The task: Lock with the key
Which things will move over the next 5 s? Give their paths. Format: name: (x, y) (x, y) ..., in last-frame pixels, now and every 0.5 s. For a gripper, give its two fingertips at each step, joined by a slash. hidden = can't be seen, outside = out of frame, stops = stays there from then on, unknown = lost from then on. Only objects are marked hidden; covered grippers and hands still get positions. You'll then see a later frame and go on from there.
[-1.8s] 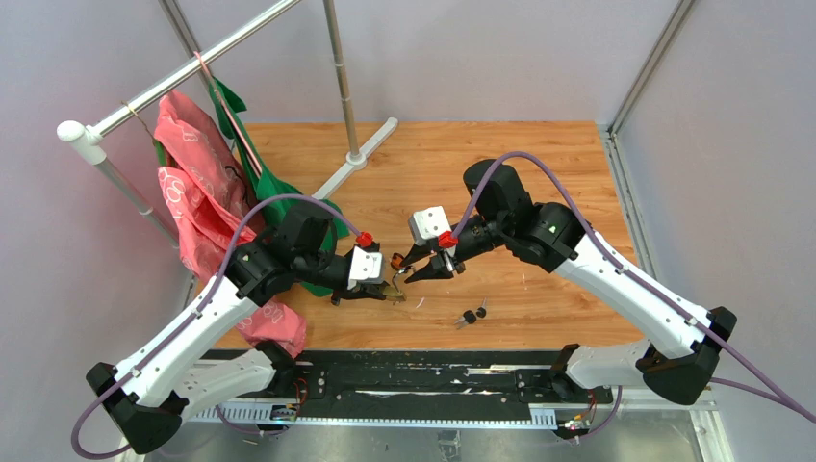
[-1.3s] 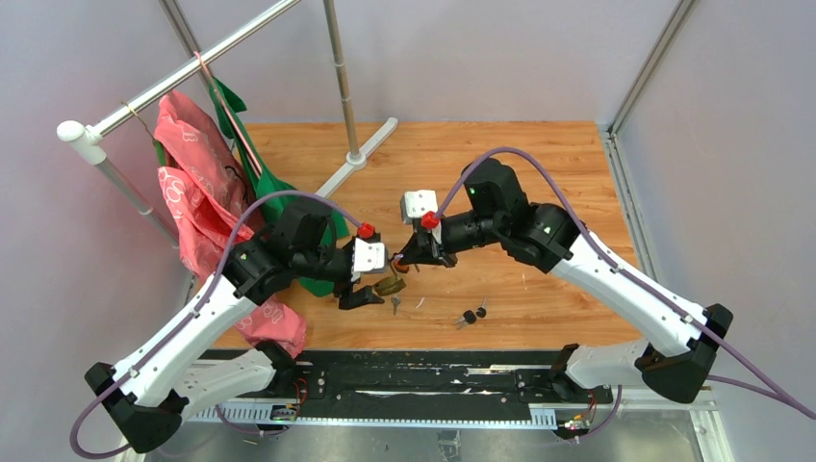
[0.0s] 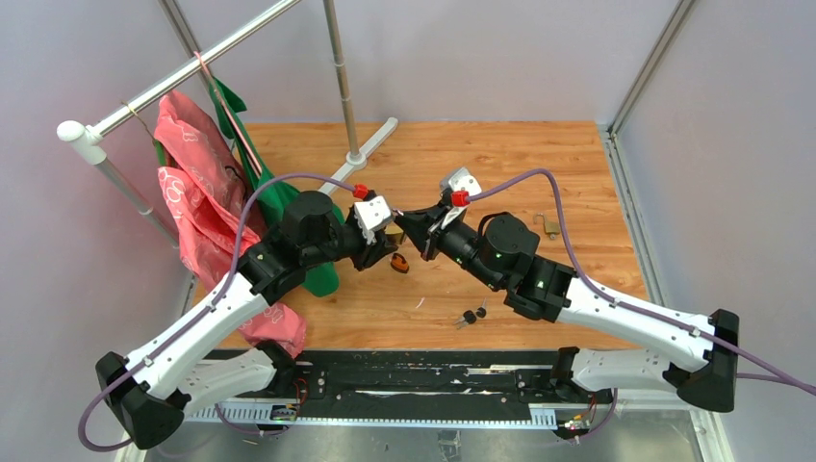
large brass padlock: (396, 234) (402, 267) (406, 298) (406, 310) (405, 310) (405, 309) (405, 308) (406, 306) (406, 303) stops
silver keys on ring: hidden (400, 296) (400, 312) (400, 328) (401, 328) (402, 327) (403, 327) (404, 327) (405, 327) (407, 322) (411, 316)
robot's left gripper: (393, 236)/(398, 247) (403, 273)/(404, 278) (405, 306)/(405, 311) (406, 316)/(406, 320) (409, 308)/(410, 321) (408, 290)/(410, 318) (402, 290)/(404, 302) (407, 293)/(407, 293) (403, 280)/(403, 280) stops
robot's right gripper: (395, 214)/(395, 213) (402, 250)/(402, 250) (404, 286)/(404, 285) (404, 298)/(404, 297) (405, 296)/(405, 296) (407, 293)/(407, 292) (408, 290)/(408, 290) (408, 289)/(408, 289) (415, 315)/(427, 287) (404, 315)/(416, 296) (412, 297)/(417, 288)

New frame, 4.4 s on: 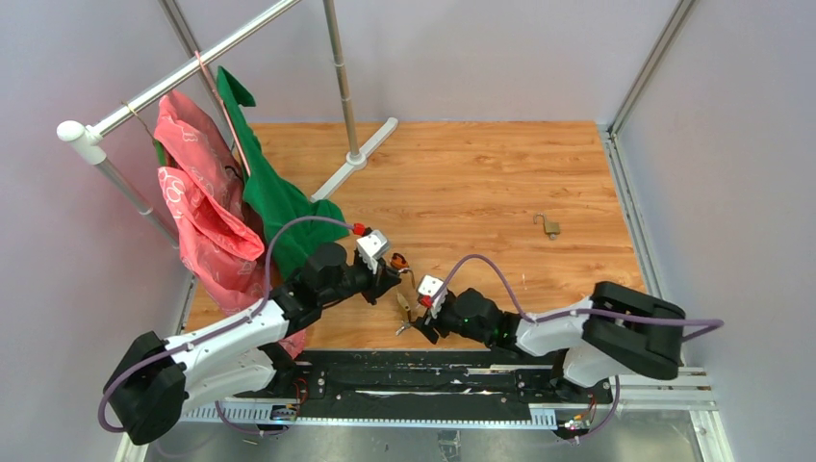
silver keys on ring: (405, 324) (410, 317) (414, 311) (415, 309) (415, 310) (416, 310) (416, 309) (415, 309) (415, 309) (409, 308) (396, 307)
robot's left gripper: (400, 278)/(400, 278) (400, 280)/(400, 280) (399, 283)/(399, 283) (402, 285)/(402, 285) (403, 286)/(403, 286) (402, 282)/(405, 294) (401, 291)/(404, 310) (400, 294)/(402, 304) (404, 297)/(405, 303) (404, 298)/(404, 303) (405, 283)/(409, 299)
robot's right gripper: (409, 320)/(421, 298) (412, 292)/(418, 284) (411, 313)/(417, 292) (412, 285)/(415, 263) (414, 282)/(414, 274) (410, 282)/(410, 282) stops

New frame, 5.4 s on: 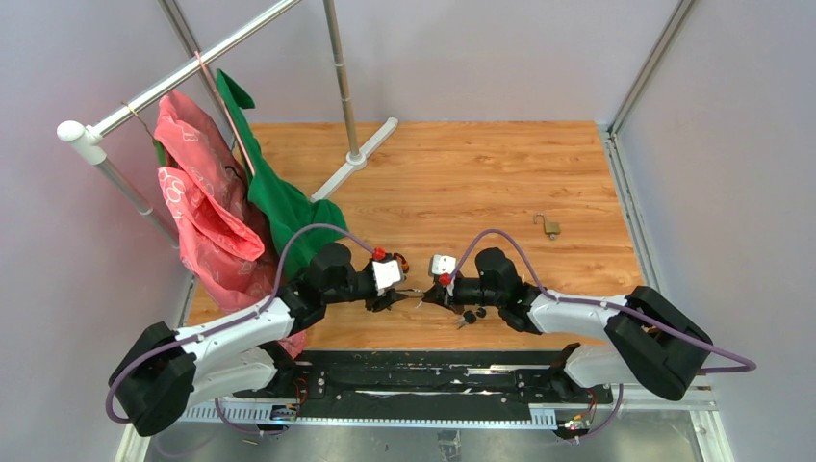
large brass padlock: (402, 295) (402, 295) (403, 296) (404, 295) (410, 297) (416, 299) stops
silver keys on ring: (389, 306) (388, 306) (388, 306) (391, 312) (396, 314) (400, 314) (403, 314) (407, 311) stops
robot's left gripper: (405, 278)/(408, 296) (409, 282)/(410, 294) (412, 292)/(412, 292) (417, 286)/(417, 286) (417, 284)/(419, 291) (411, 284)/(415, 306) (414, 301)/(414, 304) (419, 302)/(419, 302) (418, 301)/(418, 301) (414, 299)/(414, 299) (411, 298)/(411, 299)

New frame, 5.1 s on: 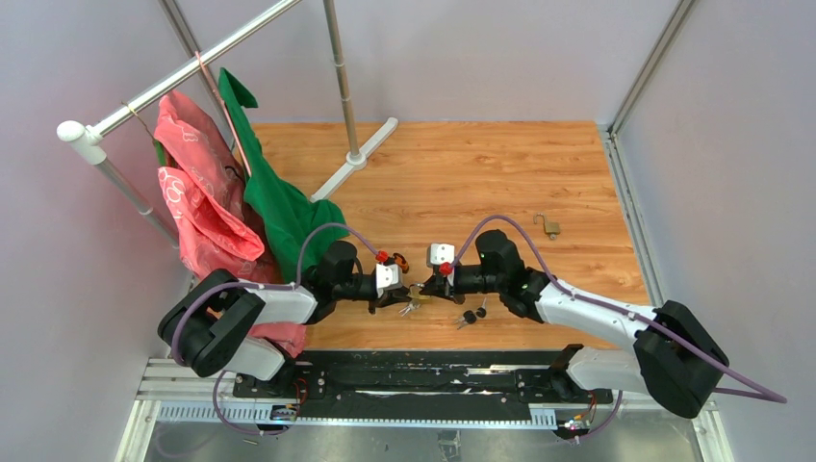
large brass padlock: (420, 295) (418, 294) (413, 288) (409, 284) (405, 281) (405, 280) (409, 277) (407, 271) stops
silver keys on ring: (409, 309) (408, 309) (405, 304) (404, 302) (403, 299) (403, 296) (403, 295) stops
robot's left gripper: (411, 298)/(411, 299) (410, 298)/(410, 298) (405, 291)/(405, 291) (403, 287)/(403, 287) (405, 277)/(406, 291) (407, 264)/(408, 275) (409, 270)/(410, 270) (406, 262)/(406, 262) (404, 259)/(404, 259) stops
robot's right gripper: (419, 290)/(419, 290) (416, 287)/(416, 287) (416, 281)/(416, 281) (408, 277)/(408, 276) (410, 274)/(410, 274) (411, 272)/(411, 272) (411, 269)/(411, 269) (409, 262)/(409, 262) (406, 255)/(406, 254) stops

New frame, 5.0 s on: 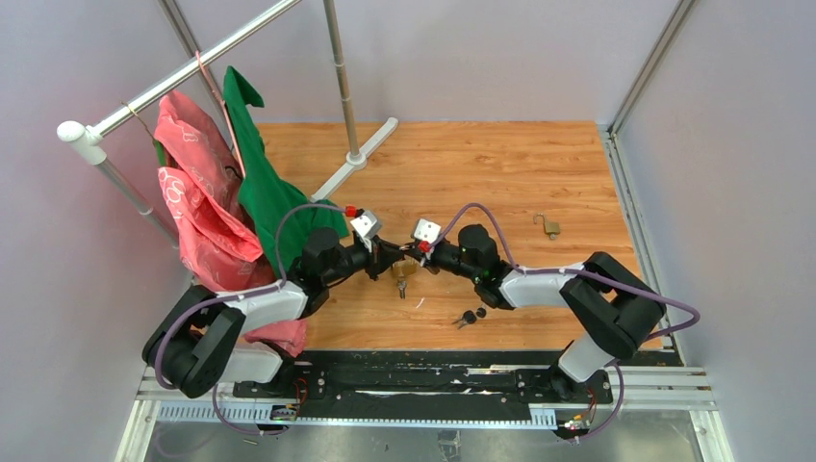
large brass padlock: (404, 265) (404, 267) (404, 267) (405, 271) (410, 265) (410, 258) (406, 259) (402, 260) (401, 249) (400, 238) (399, 232)
silver keys on ring: (402, 288) (402, 290) (402, 290) hidden hidden hidden hidden (404, 280) (405, 272) (405, 264) (407, 260)
robot's left gripper: (401, 255)/(401, 255) (399, 260)/(399, 260) (398, 258)/(398, 258) (398, 277)/(398, 277) (387, 244)/(397, 268) (395, 243)/(403, 271) (406, 252)/(409, 269) (407, 255)/(409, 268) (409, 264)/(409, 266) (407, 249)/(408, 251) (408, 242)/(409, 244)
robot's right gripper: (404, 254)/(404, 253) (401, 258)/(401, 258) (400, 256)/(400, 255) (401, 273)/(401, 272) (412, 263)/(412, 263) (406, 247)/(406, 246) (401, 253)/(401, 252) (400, 253)/(400, 253) (400, 251)/(400, 251) (410, 273)/(418, 240) (400, 264)/(404, 249)

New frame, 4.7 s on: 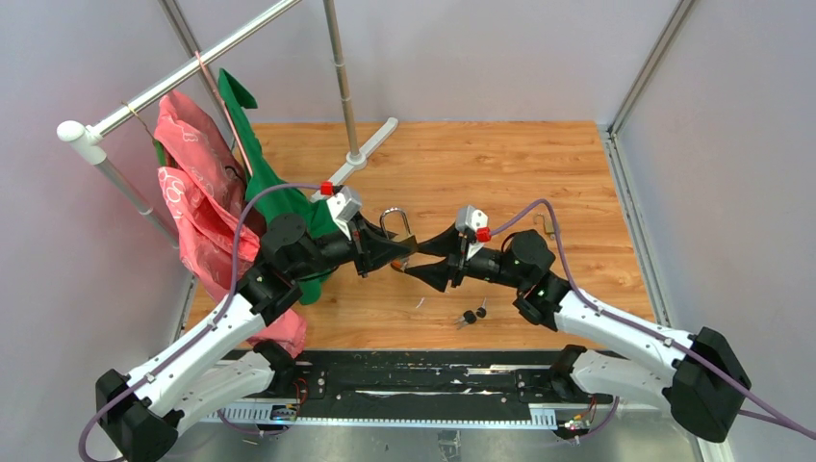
large brass padlock: (399, 232) (399, 232) (397, 226) (392, 216) (382, 210) (381, 222) (381, 222) (381, 222) (388, 234) (404, 239) (441, 228)
silver keys on ring: (405, 260) (408, 259) (407, 253) (417, 239) (438, 226) (467, 272) (479, 265) (478, 252) stops
robot's left gripper: (408, 244)/(408, 246) (408, 244)/(409, 245) (405, 236)/(406, 237) (390, 192)/(391, 194) (393, 220)/(394, 222) (390, 229)/(392, 231) (390, 229)/(391, 231) (390, 229)/(391, 231) (395, 241)/(396, 243) (401, 250)/(401, 252) (378, 229)/(399, 256)
robot's right gripper: (405, 268)/(410, 248) (401, 257)/(401, 253) (399, 251)/(399, 251) (419, 292)/(419, 292) (446, 229)/(446, 229) (470, 266)/(470, 266) (471, 258)/(471, 257) (466, 242)/(482, 237) (429, 231)/(437, 201) (384, 228)/(385, 219) (423, 204)/(424, 204)

